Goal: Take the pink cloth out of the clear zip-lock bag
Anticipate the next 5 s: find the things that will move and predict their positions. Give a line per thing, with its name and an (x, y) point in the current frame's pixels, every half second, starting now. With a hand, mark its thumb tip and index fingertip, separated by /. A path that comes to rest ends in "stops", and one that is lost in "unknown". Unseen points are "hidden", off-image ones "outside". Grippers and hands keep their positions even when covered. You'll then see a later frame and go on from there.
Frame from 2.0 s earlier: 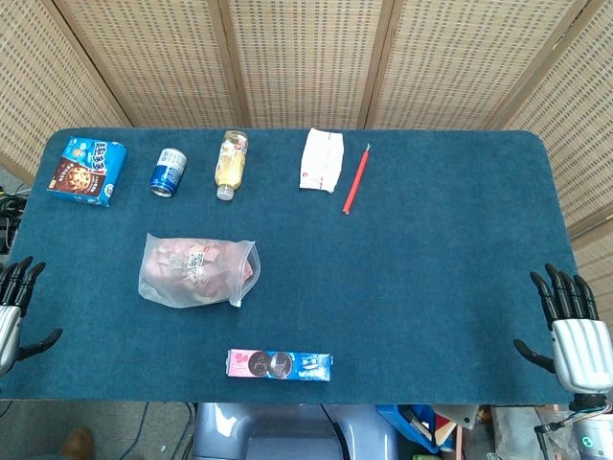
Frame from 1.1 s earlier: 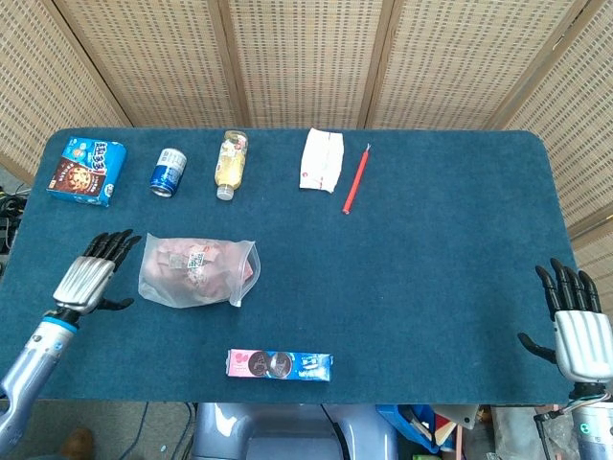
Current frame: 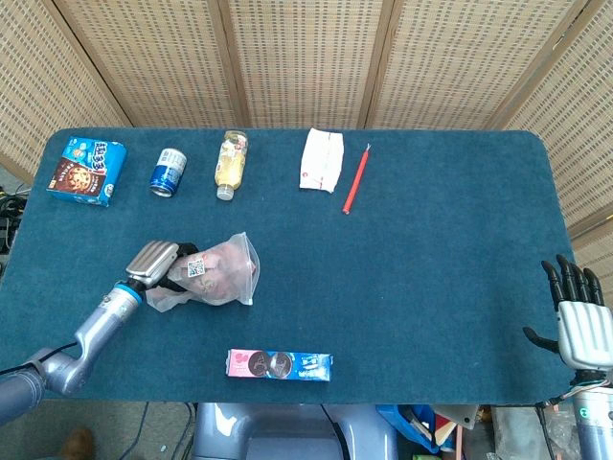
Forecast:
clear zip-lock bag: (209, 274) (239, 243) (303, 243) (315, 243) (333, 247) (343, 248) (346, 246) (345, 246) (341, 247) (339, 253) (336, 256)
pink floral cloth: (210, 272) (238, 243) (302, 243) (314, 243) (331, 247) (342, 247) (345, 246) (345, 247) (342, 248) (341, 252) (339, 255)
left robot hand: (184, 289)/(197, 252) (199, 261)/(219, 219) (260, 256)/(284, 216) (273, 257)/(297, 217) (287, 259)/(313, 218) (296, 258)/(324, 218) (299, 257)/(327, 217) (301, 257)/(330, 217) (301, 257)/(331, 217) (295, 256)/(329, 220) (290, 257)/(325, 223)
right robot hand: (525, 329)/(543, 263) (504, 319)/(517, 249) (469, 281)/(473, 226) (439, 281)/(438, 233) (410, 279)/(407, 231) (395, 280)/(391, 230) (379, 284)/(382, 228) (375, 285)/(379, 227) (368, 284)/(373, 231) (367, 279)/(371, 237) (365, 277)/(369, 242)

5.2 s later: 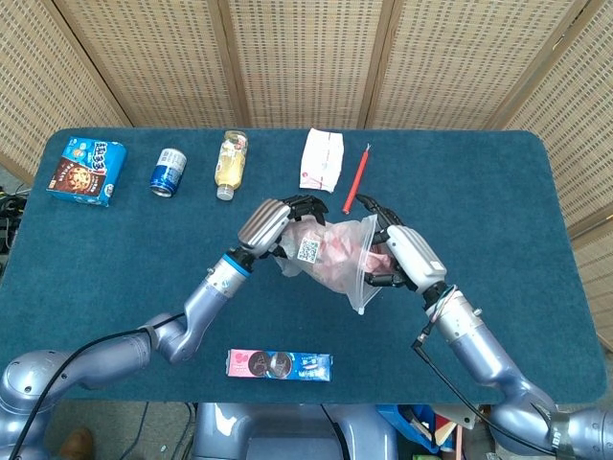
clear zip-lock bag: (334, 257) (332, 257) (345, 278) (350, 306) (330, 314) (303, 316) (284, 305) (302, 297) (312, 296) (315, 295) (318, 293)
pink floral cloth: (338, 255) (338, 256) (349, 277) (352, 304) (332, 312) (303, 314) (286, 302) (306, 295) (316, 294) (320, 292) (322, 290)
left robot hand: (287, 258)/(323, 223) (289, 262)/(322, 189) (275, 263)/(293, 195) (237, 272)/(257, 211) (214, 281)/(235, 223) (197, 277)/(217, 217) (186, 278)/(205, 218) (200, 290)/(225, 234) (228, 300)/(253, 256) (250, 299)/(271, 269) (264, 296)/(281, 274)
right robot hand: (365, 277)/(369, 244) (366, 281)/(370, 249) (362, 285)/(363, 258) (350, 300)/(347, 274) (320, 306)/(321, 287) (289, 306)/(291, 287) (275, 292)/(277, 273) (307, 286)/(307, 265) (324, 289)/(321, 263) (330, 290)/(325, 261) (336, 291)/(328, 260)

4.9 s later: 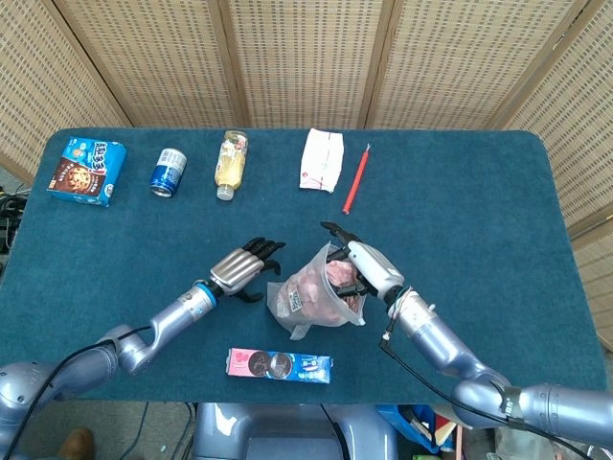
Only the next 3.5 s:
clear zip-lock bag: (317, 293) (320, 293) (320, 293) (310, 286) (293, 275) (201, 250) (120, 233) (117, 242)
pink floral cloth: (322, 290) (323, 290) (323, 291) (320, 284) (315, 273) (341, 262) (378, 266) (378, 266)
left robot hand: (262, 296)/(279, 273) (271, 298)/(287, 278) (273, 299)/(287, 282) (257, 284)/(268, 271) (231, 260)/(238, 251) (130, 235)/(135, 226) (48, 232)/(45, 198) (50, 250)/(36, 180)
right robot hand: (335, 291)/(328, 260) (336, 291)/(328, 260) (336, 291)/(328, 260) (341, 281)/(338, 255) (350, 265)/(353, 246) (389, 250)/(395, 233) (425, 250)/(433, 211) (430, 264)/(440, 191)

